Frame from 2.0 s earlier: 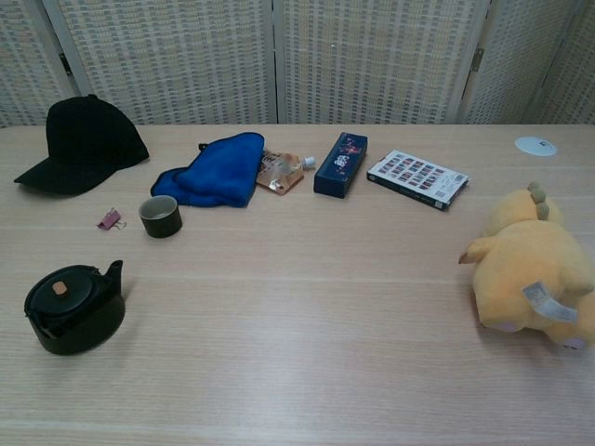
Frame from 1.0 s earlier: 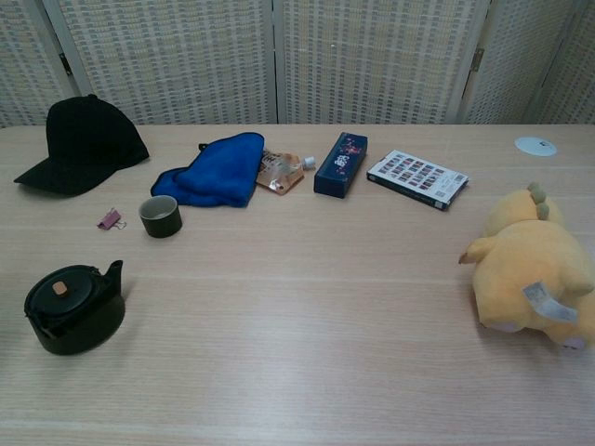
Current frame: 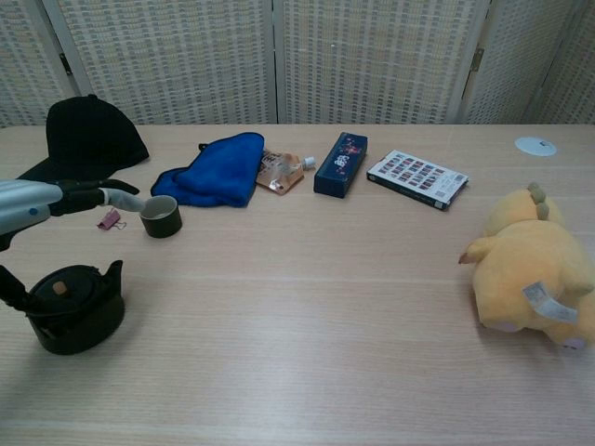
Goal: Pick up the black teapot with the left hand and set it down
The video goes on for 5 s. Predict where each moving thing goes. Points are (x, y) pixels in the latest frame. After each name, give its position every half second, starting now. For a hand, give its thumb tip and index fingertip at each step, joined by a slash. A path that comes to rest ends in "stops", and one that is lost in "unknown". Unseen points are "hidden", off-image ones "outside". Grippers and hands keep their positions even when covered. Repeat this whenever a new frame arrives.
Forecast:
black teapot: (76, 308) (76, 308) (72, 304) (71, 290) (74, 265) (82, 245) (81, 244) (81, 243) (84, 235) (86, 229) (86, 229)
pink binder clip: (111, 220) (111, 220) (111, 220) (111, 220) (111, 220) (111, 220) (111, 220) (111, 220) (115, 214) (118, 210) (118, 210)
left robot hand: (74, 308)/(144, 206) (92, 330)/(161, 230) (70, 324)/(136, 228) (51, 313)/(117, 221) (35, 282)/(94, 198) (33, 254)/(83, 174) (35, 263)/(88, 181) (47, 267)/(99, 189) (43, 245)/(89, 173) (19, 233)/(65, 162) (20, 247)/(55, 194)

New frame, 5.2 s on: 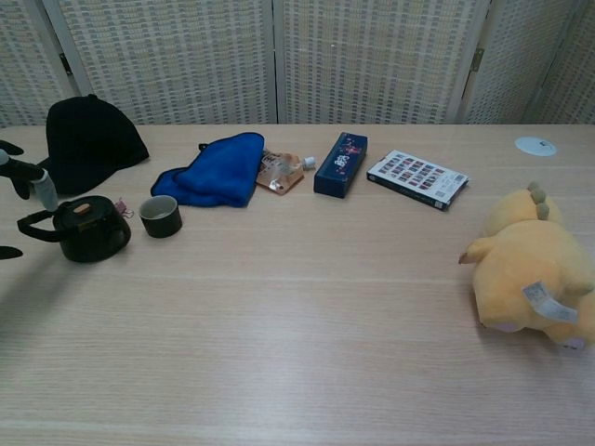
black teapot: (86, 229) (86, 229) (86, 229) (84, 230) (84, 233) (84, 235) (83, 240) (75, 246) (59, 253) (39, 246) (32, 223)
left robot hand: (22, 254)/(52, 209) (27, 261)/(56, 221) (40, 265)/(66, 227) (39, 271)/(65, 234) (37, 280)/(60, 245) (36, 291)/(55, 260) (56, 290)/(35, 267) (76, 256)/(22, 249) (80, 215)/(17, 218) (70, 190)/(8, 193) (55, 170)/(4, 174)

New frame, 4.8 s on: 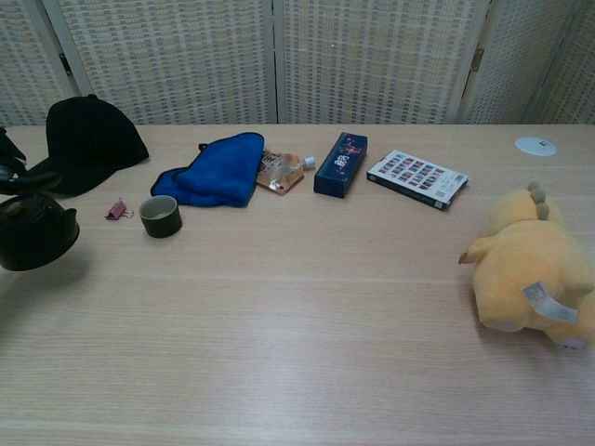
black teapot: (33, 229) (31, 216) (31, 205) (45, 201) (68, 187) (83, 179) (91, 175) (96, 174) (104, 175) stops
left robot hand: (61, 177)/(4, 178) (46, 158)/(5, 167) (52, 155)/(11, 161) (72, 154)/(26, 159) (99, 146)/(55, 148) (118, 144)/(78, 145) (132, 147)/(99, 148) (139, 151)/(110, 151) (151, 159)/(121, 158) stops

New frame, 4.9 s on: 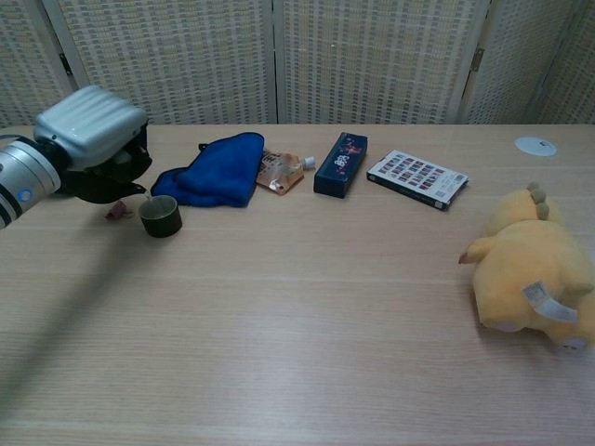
black teapot: (102, 172) (99, 171) (99, 168) (100, 167) (106, 173) (118, 176) (106, 169) (67, 191) (35, 216) (32, 243) (35, 254)
left robot hand: (151, 160)/(121, 159) (148, 159)/(118, 159) (149, 158)/(119, 158) (151, 158)/(121, 158) (153, 156)/(122, 156) (156, 146)/(121, 146) (129, 122)/(87, 128) (76, 121)/(28, 132) (48, 143)/(0, 151) (56, 174)/(4, 185) (69, 199)/(14, 212)

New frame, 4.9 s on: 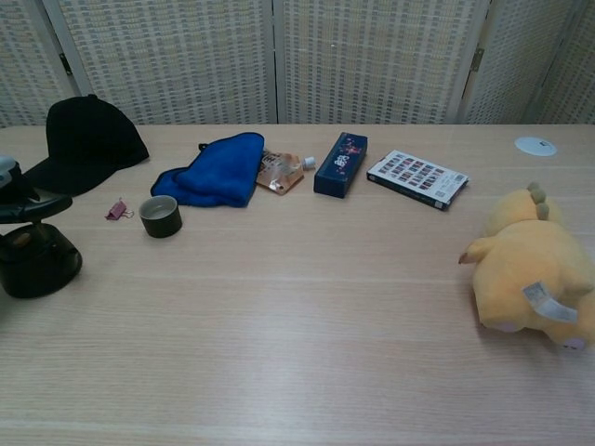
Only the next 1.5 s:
left robot hand: (71, 201)/(13, 210) (65, 191)/(18, 219) (54, 175)/(34, 206) outside

